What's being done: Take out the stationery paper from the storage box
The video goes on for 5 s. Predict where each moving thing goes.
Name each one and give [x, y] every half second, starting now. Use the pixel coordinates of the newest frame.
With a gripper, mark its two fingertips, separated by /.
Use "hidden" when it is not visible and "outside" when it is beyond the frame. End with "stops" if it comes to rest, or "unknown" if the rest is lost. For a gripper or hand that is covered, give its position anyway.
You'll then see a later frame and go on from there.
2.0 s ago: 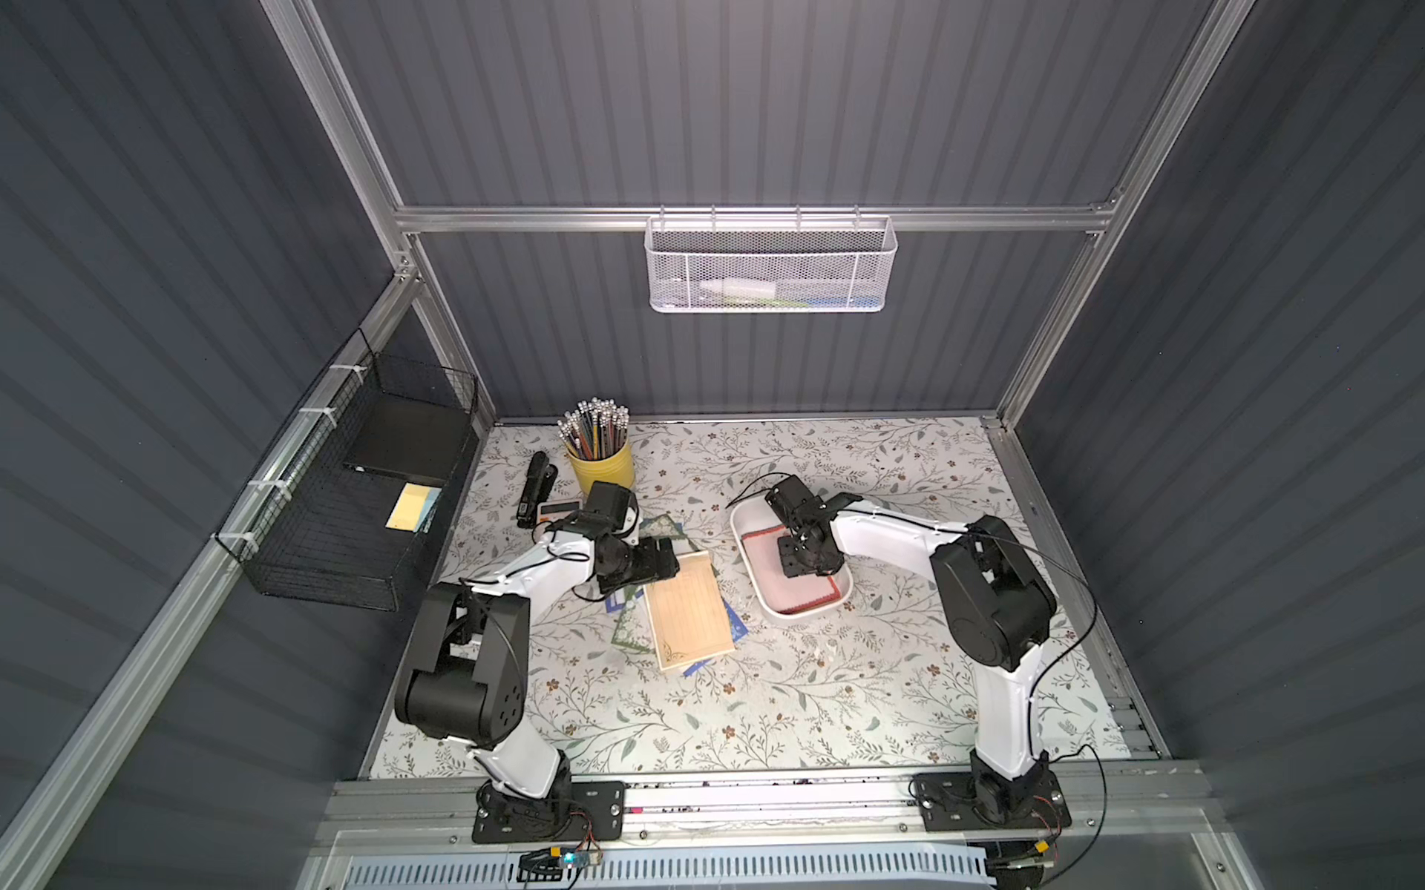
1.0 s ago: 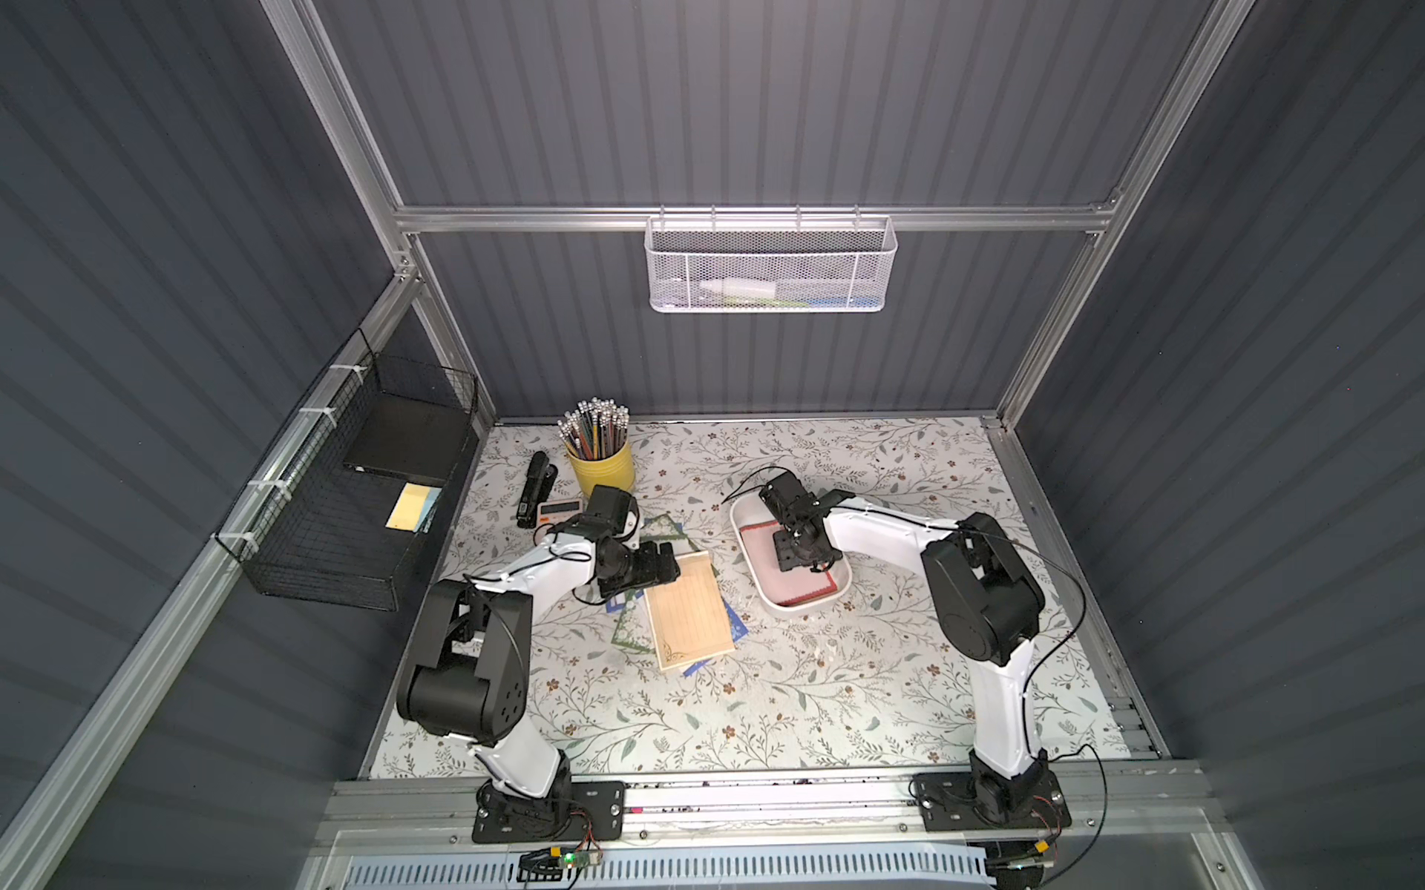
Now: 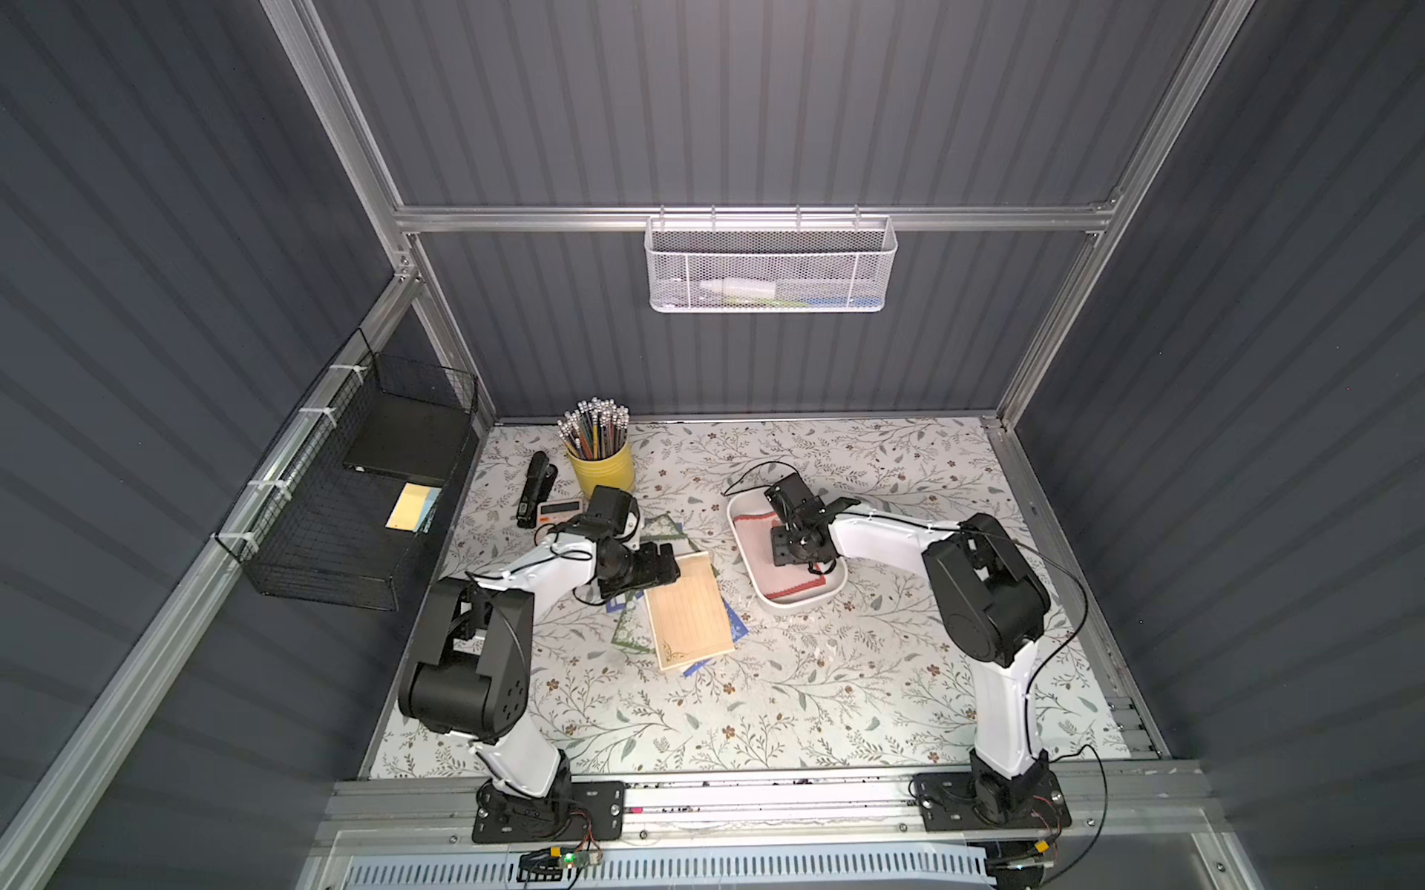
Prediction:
red-bordered stationery paper: [784, 556] [784, 554] [787, 535] [790, 516] [790, 500] [775, 498] [761, 496] [749, 501] [719, 515] [720, 579] [721, 594]
robot's left gripper: [636, 578]/[679, 567] [636, 579]/[679, 568] [636, 578]/[679, 567] [637, 512]/[681, 504] [695, 492]/[717, 491] [725, 506]/[745, 506] [742, 505]/[752, 505] [743, 507]/[743, 507] [711, 518]/[711, 518] [685, 557]/[693, 555] [682, 566]/[695, 563]
robot's right gripper: [780, 556]/[807, 552] [782, 555]/[798, 553] [790, 557]/[796, 556] [803, 516]/[811, 515] [804, 499]/[814, 498] [793, 495]/[803, 494] [774, 500]/[785, 499] [772, 503]/[791, 501] [770, 518]/[804, 513] [773, 553]/[807, 545] [781, 562]/[817, 551]

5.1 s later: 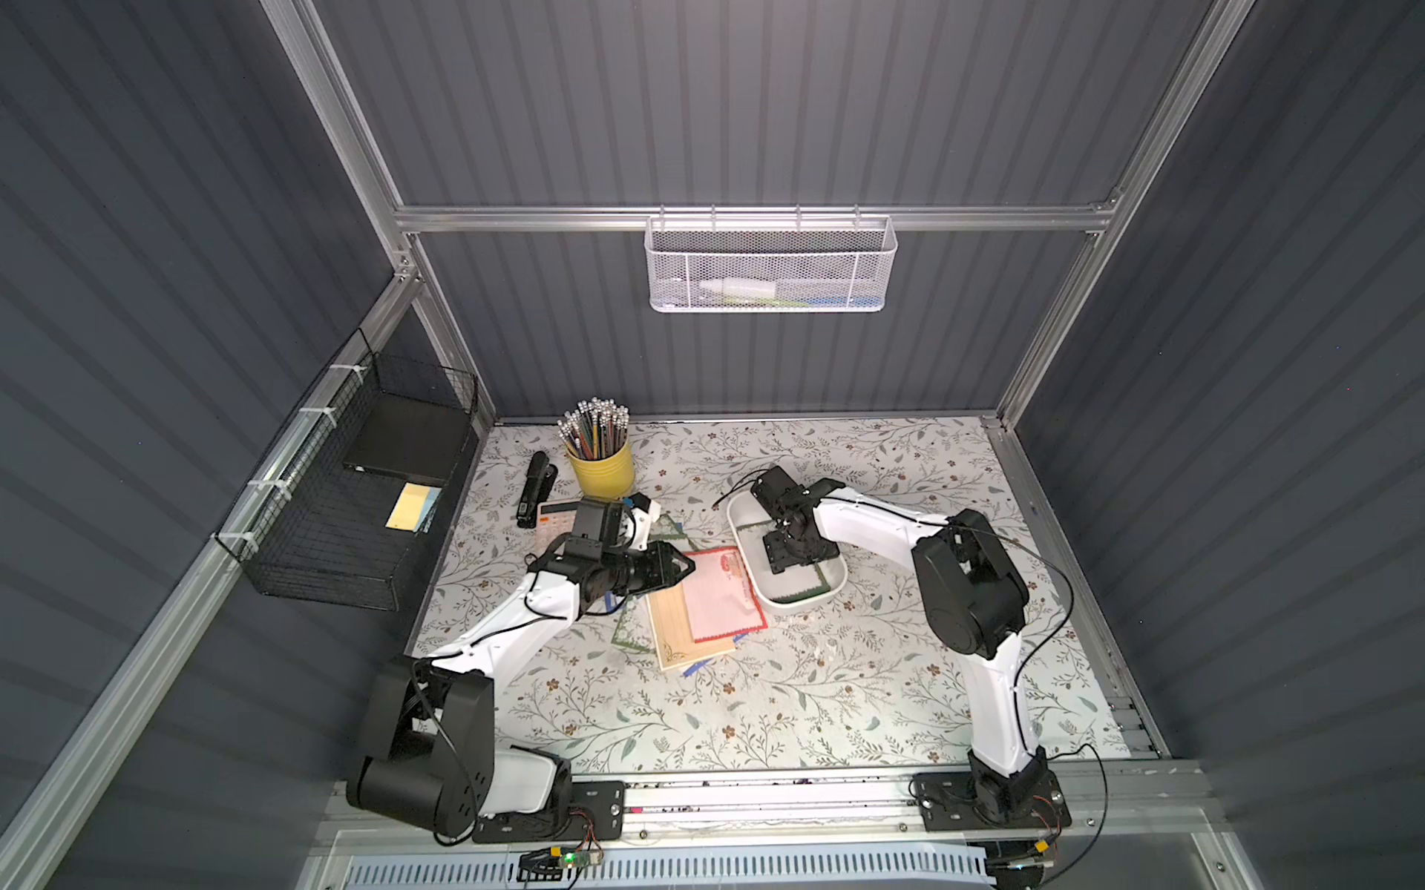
green-bordered stationery paper: [784, 558] [779, 556] [777, 554] [778, 550] [782, 540] [786, 502] [786, 440] [759, 443] [755, 454] [741, 469] [741, 467]
robot's left gripper: [682, 566]/[695, 563] [682, 566]/[695, 563] [682, 566]/[695, 563] [683, 568]/[695, 565] [684, 569]/[697, 565] [691, 557]/[704, 554] [714, 493]/[720, 496] [723, 483]/[724, 489] [725, 477]/[725, 482] stops
robot's right gripper: [780, 563]/[818, 552] [772, 561]/[808, 553] [770, 562]/[800, 556] [775, 559]/[798, 554] [788, 537]/[802, 535] [789, 512]/[801, 510] [798, 441]/[812, 442] [775, 443]/[786, 444] [772, 453]/[782, 454] [757, 465]/[767, 466] [761, 464]/[779, 466]

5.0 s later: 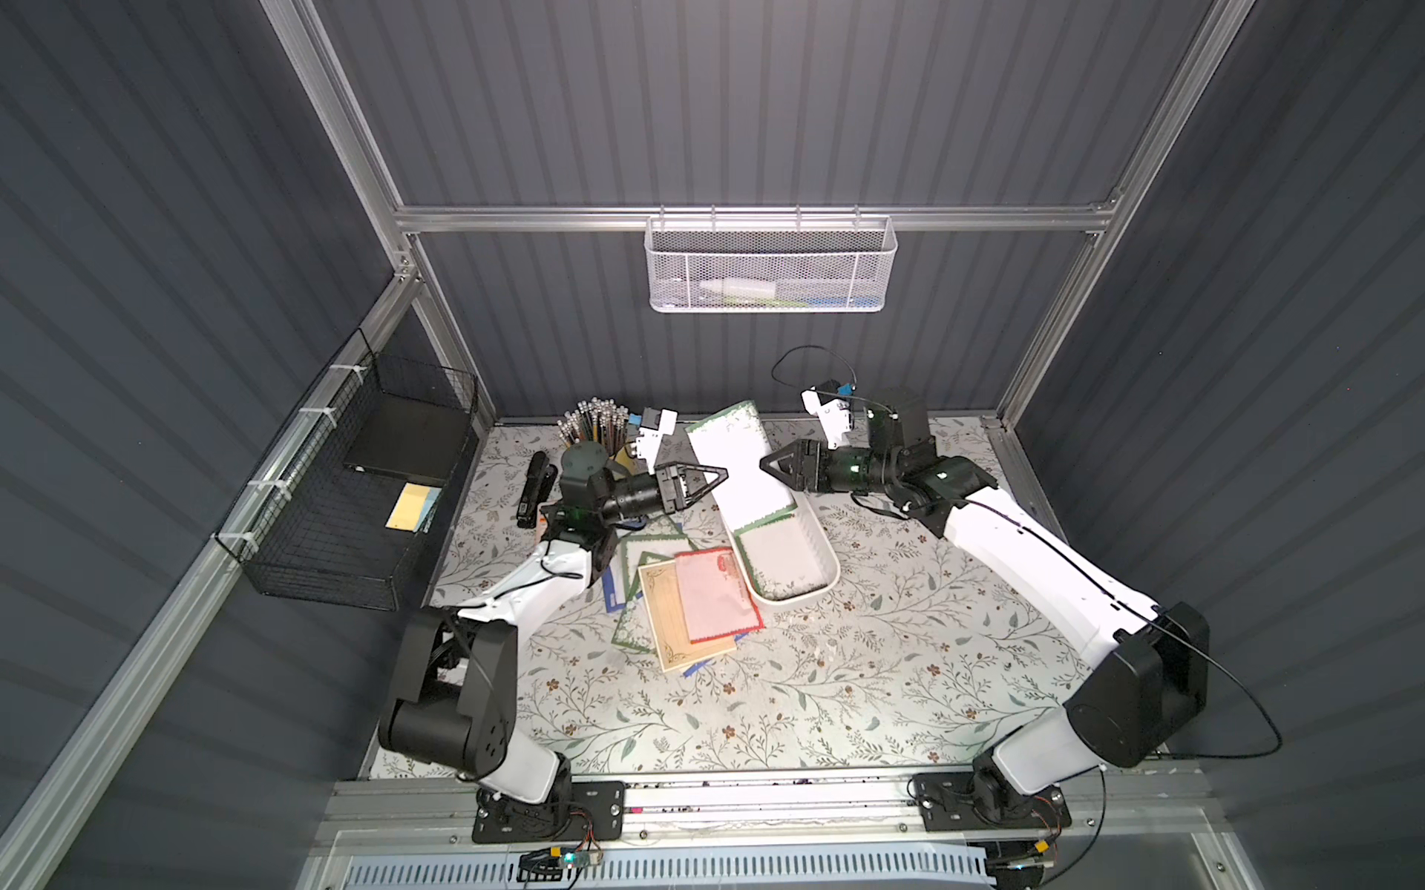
green-bordered stationery paper: [741, 467] [721, 514] [697, 552] [705, 583] stops
green floral stationery paper: [779, 556] [779, 556] [779, 556] [779, 556] [779, 556] [779, 556] [778, 556] [777, 556] [780, 556] [789, 547] [794, 522]
robot's left gripper: [726, 475]/[726, 475] [711, 514]/[711, 514] [691, 546]/[692, 546] [689, 573]/[691, 573] [674, 578]/[698, 572] [667, 581]/[698, 574] [646, 566]/[686, 558] [642, 567]/[683, 559] [643, 570]/[684, 562] [655, 560]/[693, 553] [675, 543]/[707, 535]
robot's right gripper: [761, 464]/[779, 466] [773, 489]/[803, 490] [763, 528]/[802, 524] [763, 540]/[807, 534] [761, 555]/[807, 548] [759, 555]/[805, 548] [757, 556]/[799, 550] [759, 557]/[788, 551] [771, 557]/[787, 553] [781, 537]/[799, 533] [781, 524]/[798, 522]

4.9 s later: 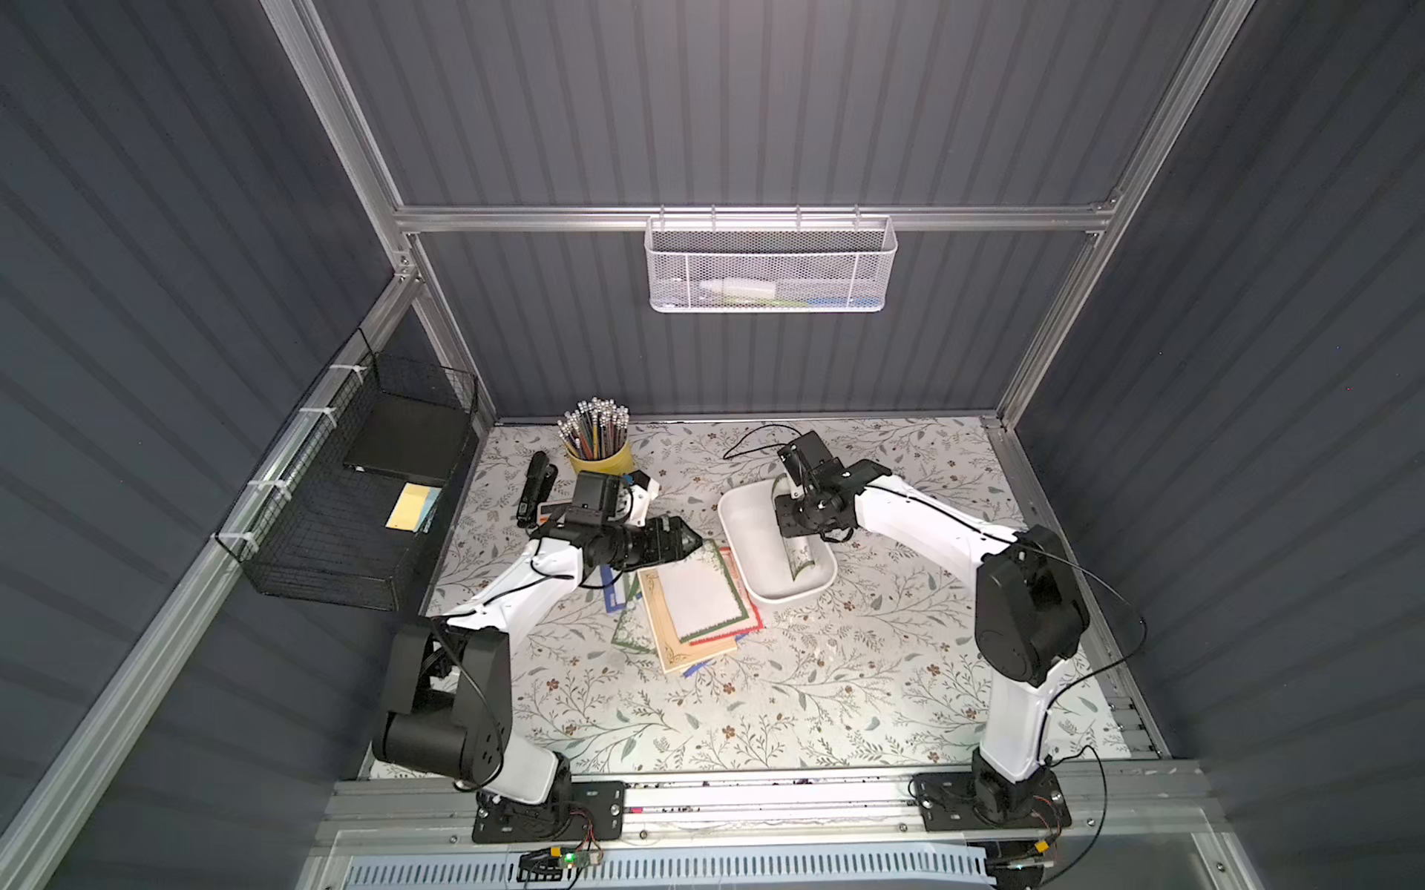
green floral stationery paper: [795, 530] [790, 504] [778, 550] [781, 551] [787, 545] [785, 512] [773, 464] [767, 463] [764, 465] [768, 449] [712, 503]
robot's left gripper: [666, 546]/[701, 538] [700, 518]/[720, 514] [701, 519]/[720, 516] [701, 527]/[720, 522] [701, 531]/[720, 526] [702, 533]/[720, 528] [715, 491]/[722, 496] [750, 488]/[747, 490] [754, 486]/[752, 487] [758, 468]/[758, 468] [704, 511]/[704, 511]
robot's right gripper: [783, 523]/[800, 520] [784, 493]/[801, 494] [762, 552]/[783, 549] [770, 548]/[794, 544] [774, 540]/[791, 536] [777, 505]/[790, 503] [772, 452]/[788, 452] [761, 457]/[775, 457] [759, 461]/[773, 461] [760, 461]/[783, 461] [800, 450]/[801, 450]

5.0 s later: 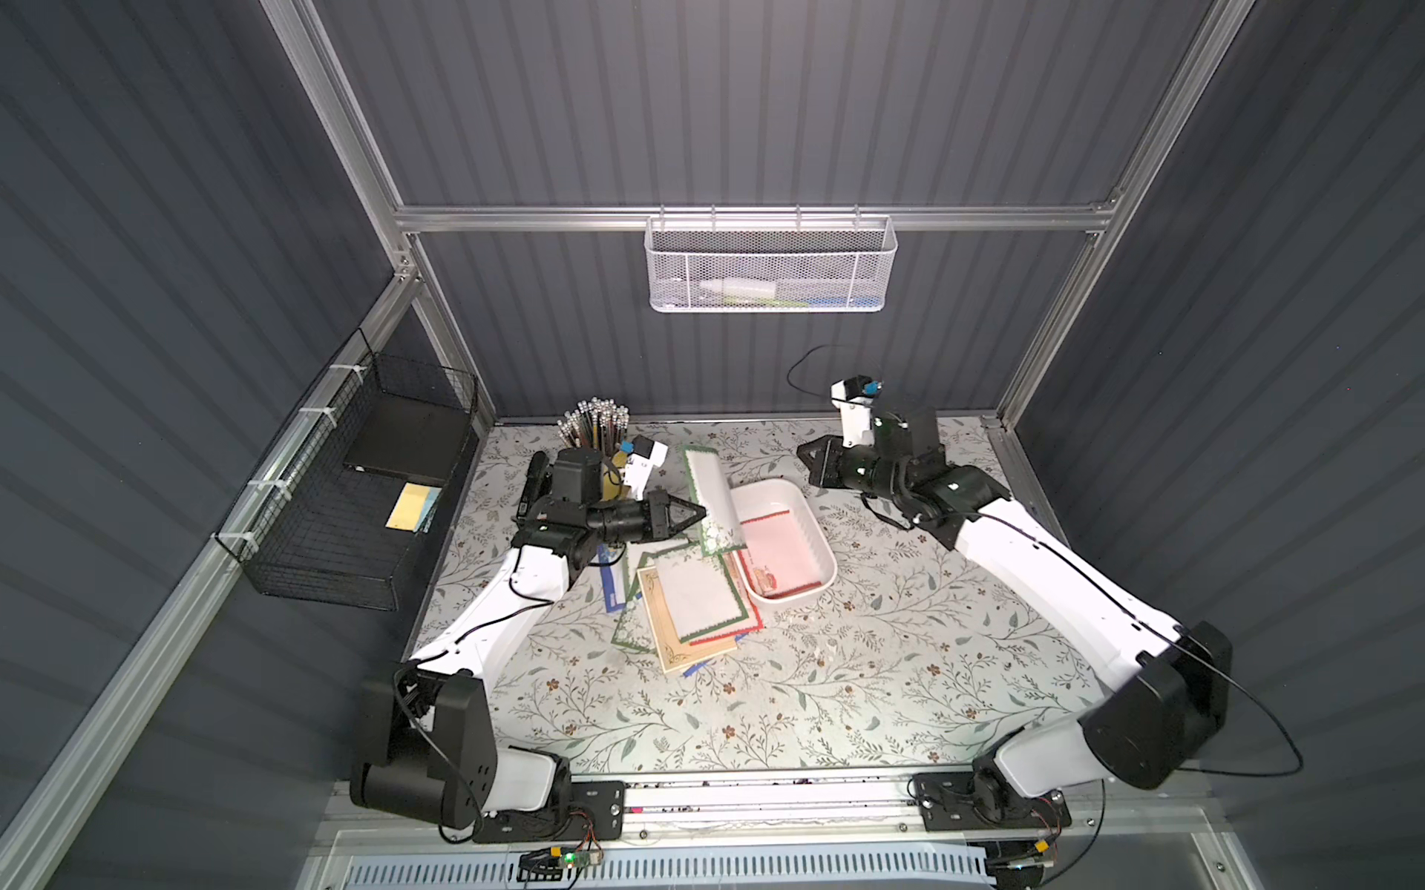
green floral stationery paper: [712, 503] [706, 509] [707, 536] [708, 564] [708, 581] stops
pink illustrated stationery paper: [777, 556] [777, 556] [777, 556] [777, 556] [777, 556] [779, 554] [778, 556] [784, 527] [793, 489] [770, 472] [762, 481]
robot's left gripper: [704, 511]/[704, 511] [694, 521]/[694, 521] [676, 550]/[676, 550] [676, 569]/[677, 568] [645, 584]/[671, 577] [645, 584]/[670, 577] [646, 586]/[672, 579] [651, 573]/[676, 567] [693, 523]/[708, 519] [703, 503]/[709, 501] [738, 506]/[743, 504]
robot's right gripper: [800, 450]/[801, 450] [797, 442]/[799, 442] [775, 494]/[803, 496] [752, 529]/[797, 522] [752, 546]/[800, 536] [752, 550]/[799, 542] [765, 552]/[784, 549] [766, 522]/[772, 522] [790, 482]/[798, 483] [772, 464]/[778, 466] [763, 471]/[769, 473]

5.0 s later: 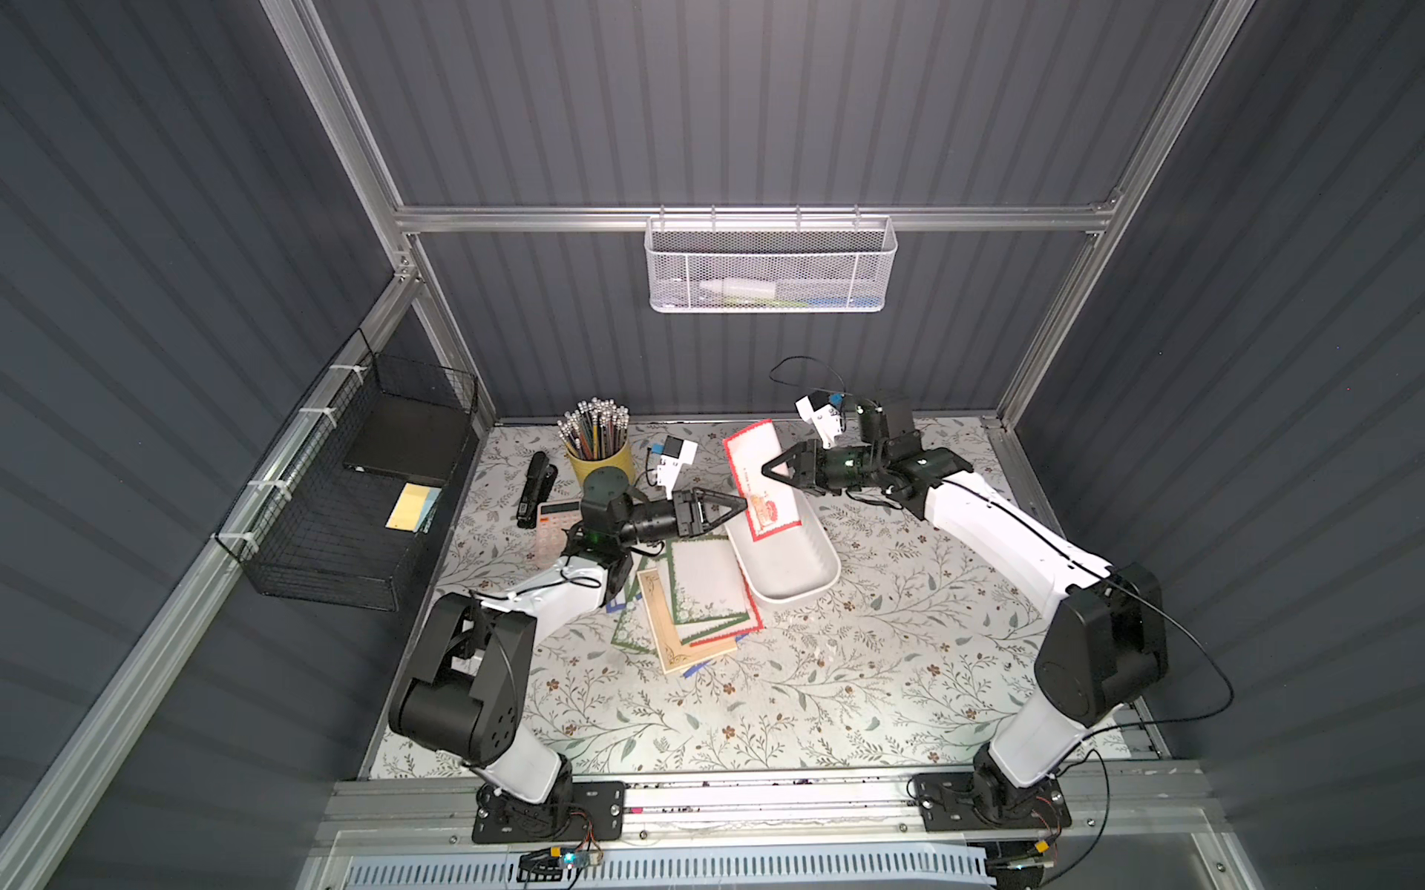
pink illustrated stationery paper: [762, 481] [750, 485] [740, 486] [730, 487] [712, 492] [699, 537] [699, 541] [699, 547] [701, 558] stops
robot's left gripper: [738, 506]/[743, 504] [745, 501]/[747, 499] [747, 501]/[747, 501] [742, 506]/[742, 506] [703, 482]/[708, 482] [641, 461]/[663, 460] [658, 478]/[693, 472] [717, 483]/[749, 477] [716, 510]/[746, 507] [722, 512]/[746, 510] [727, 520]/[740, 518]
robot's right gripper: [763, 471]/[769, 473] [752, 476]/[759, 479] [752, 480]/[764, 483] [761, 484]/[777, 488] [771, 484]/[792, 487] [775, 487]/[797, 490] [773, 496]/[795, 499] [784, 510]/[807, 512] [800, 516]/[824, 518] stops

